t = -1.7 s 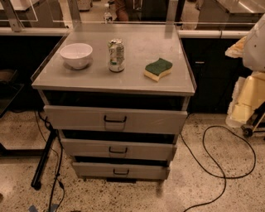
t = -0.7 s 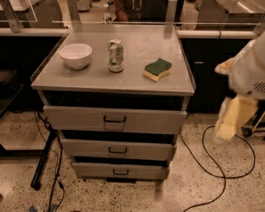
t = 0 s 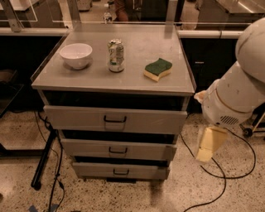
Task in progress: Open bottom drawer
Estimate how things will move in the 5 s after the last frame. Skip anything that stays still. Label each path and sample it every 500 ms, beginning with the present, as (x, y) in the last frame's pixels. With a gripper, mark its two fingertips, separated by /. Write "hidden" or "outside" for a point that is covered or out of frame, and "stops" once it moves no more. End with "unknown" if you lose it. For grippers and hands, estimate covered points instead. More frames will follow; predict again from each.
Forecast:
white robot gripper with yellow fingers: (195, 96)/(200, 160) (188, 123)/(192, 185) (184, 136)/(186, 196) (181, 142)/(182, 201) (170, 155)/(171, 209) (165, 161)/(164, 210) (161, 168)/(159, 210) (160, 172)/(155, 210) (161, 174)/(156, 210) (154, 173)/(149, 210) (151, 175)/(146, 210)

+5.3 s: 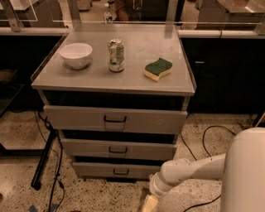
white robot gripper with yellow fingers: (151, 177)/(145, 210) (151, 174)/(143, 209) (151, 171)/(142, 206) (151, 168)/(141, 201) (152, 168)/(142, 201) (153, 166)/(142, 198) (151, 163)/(141, 193) (150, 163)/(140, 192) (149, 164)/(140, 192) (151, 165)/(142, 195) (158, 168)/(150, 200)

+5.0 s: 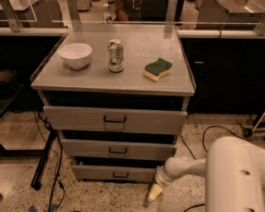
gray drawer with black handle: (120, 169) (120, 169) (120, 169) (120, 169) (120, 169) (120, 170) (120, 171) (120, 175) (120, 176) (120, 177) (120, 180)
white robot gripper with yellow fingers: (158, 168)/(150, 200) (159, 177)/(153, 209) (154, 173)/(147, 206) (150, 166)/(143, 194) (149, 166)/(143, 194) (150, 169)/(144, 199) (151, 171)/(145, 201) (152, 176)/(148, 206) (152, 178)/(149, 210) (155, 181)/(153, 210) (162, 186)/(161, 210)

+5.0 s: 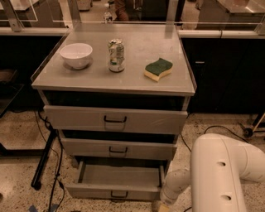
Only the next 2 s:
gray drawer with black handle: (120, 180) (119, 183) (119, 184) (119, 186) (118, 190)
white robot gripper with yellow fingers: (162, 186)/(161, 210) (162, 190)/(161, 210) (162, 192)/(162, 210) (163, 195)/(163, 210) (166, 201)/(166, 210)

